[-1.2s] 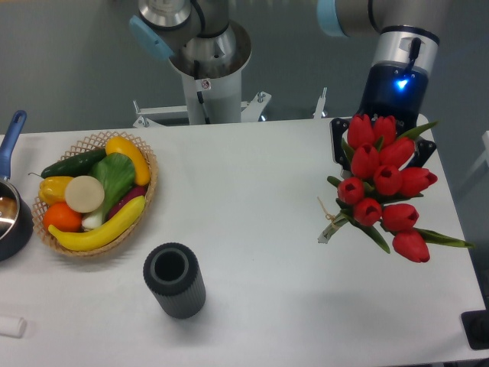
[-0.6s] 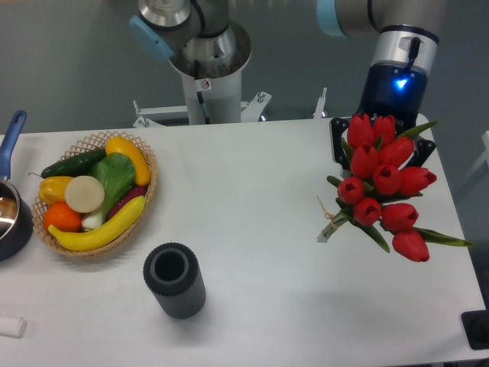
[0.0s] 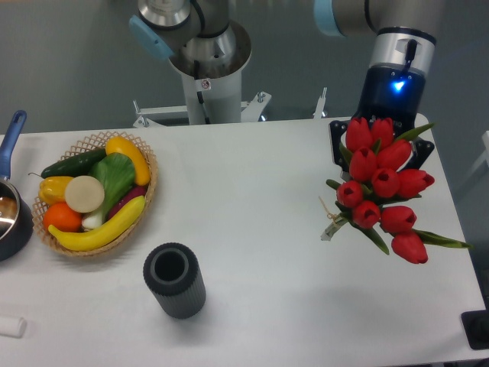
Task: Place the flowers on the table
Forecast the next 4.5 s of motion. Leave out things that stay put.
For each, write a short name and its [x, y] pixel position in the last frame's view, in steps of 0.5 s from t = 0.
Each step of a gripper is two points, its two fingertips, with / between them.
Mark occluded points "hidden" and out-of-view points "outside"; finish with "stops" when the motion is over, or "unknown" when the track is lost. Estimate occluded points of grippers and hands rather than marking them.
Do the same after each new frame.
red tulip bouquet: [384, 193] [368, 209] [336, 240] [319, 250] [301, 261] [293, 268] [288, 273] stops
gripper: [376, 205]/[345, 198] [372, 214]/[342, 209] [348, 237]/[322, 233] [331, 244]/[310, 238] [318, 252]/[299, 245] [311, 261]/[293, 253] [308, 269]/[284, 258] [326, 254]/[285, 239] [360, 206]/[316, 187] [390, 138]/[350, 114]

